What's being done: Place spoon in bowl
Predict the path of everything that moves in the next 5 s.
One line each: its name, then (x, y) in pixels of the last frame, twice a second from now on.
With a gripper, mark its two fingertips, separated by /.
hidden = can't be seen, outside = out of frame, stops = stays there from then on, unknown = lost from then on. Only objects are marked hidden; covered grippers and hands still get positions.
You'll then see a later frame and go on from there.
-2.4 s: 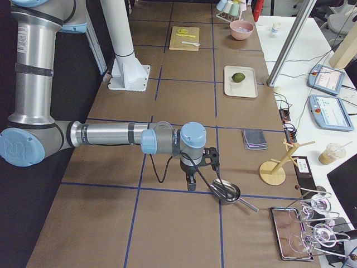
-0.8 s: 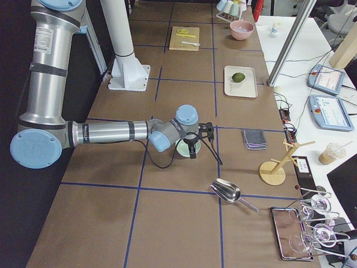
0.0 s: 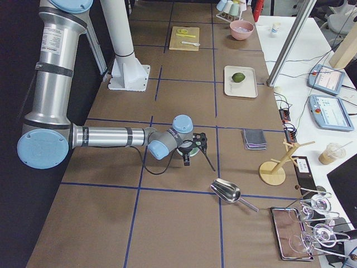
light green bowl: (188, 147) (192, 134) (197, 121) (201, 108) (196, 87) (193, 77) (192, 76) stops
robot's right gripper: (186, 151)/(187, 164) (187, 155)/(187, 161) (191, 145)/(191, 145) (199, 116)/(199, 117) (196, 91)/(196, 92) (190, 80)/(189, 80) (187, 80)/(187, 81) (188, 80)/(187, 82) (194, 72)/(191, 81) (204, 79)/(203, 90) (210, 106)/(213, 119)

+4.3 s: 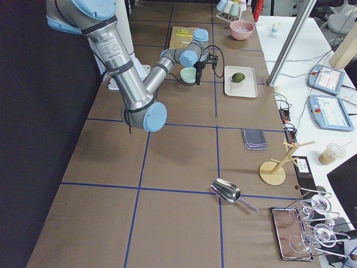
robot's left gripper: (195, 1)/(194, 6) (197, 1)/(196, 6) (201, 1)/(199, 5) (203, 1)/(201, 5) (205, 3)/(203, 7) (204, 14)/(201, 18) (199, 28)/(196, 33) (193, 41)/(190, 47) stops
robot's right gripper: (200, 75)/(198, 85) (208, 94)/(210, 106) (206, 126)/(211, 141) (186, 155)/(189, 174) (179, 160)/(181, 180) stops

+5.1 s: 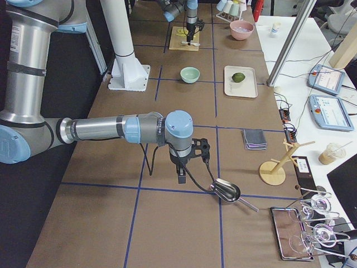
white spoon: (191, 44) (191, 44) (191, 43) (191, 43) (192, 42) (193, 45) (190, 57) (187, 68) (186, 71) stops
robot's left gripper: (193, 44)/(190, 49) (193, 44)/(190, 49) (192, 46)/(190, 49) (192, 47)/(191, 48) (192, 45)/(192, 46) (196, 48)/(195, 49) (193, 61)/(193, 62) (187, 72)/(186, 73) (188, 71)/(184, 75) (192, 66)/(187, 71) (197, 50)/(194, 56)

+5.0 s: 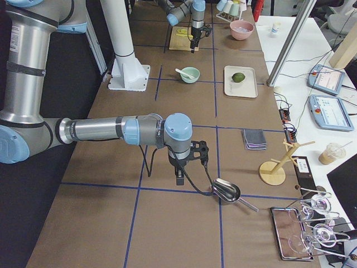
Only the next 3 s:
robot's left gripper: (197, 50)/(194, 56) (202, 29)/(198, 34) (199, 11)/(197, 17) (199, 2)/(198, 7) outside/(198, 2) outside outside

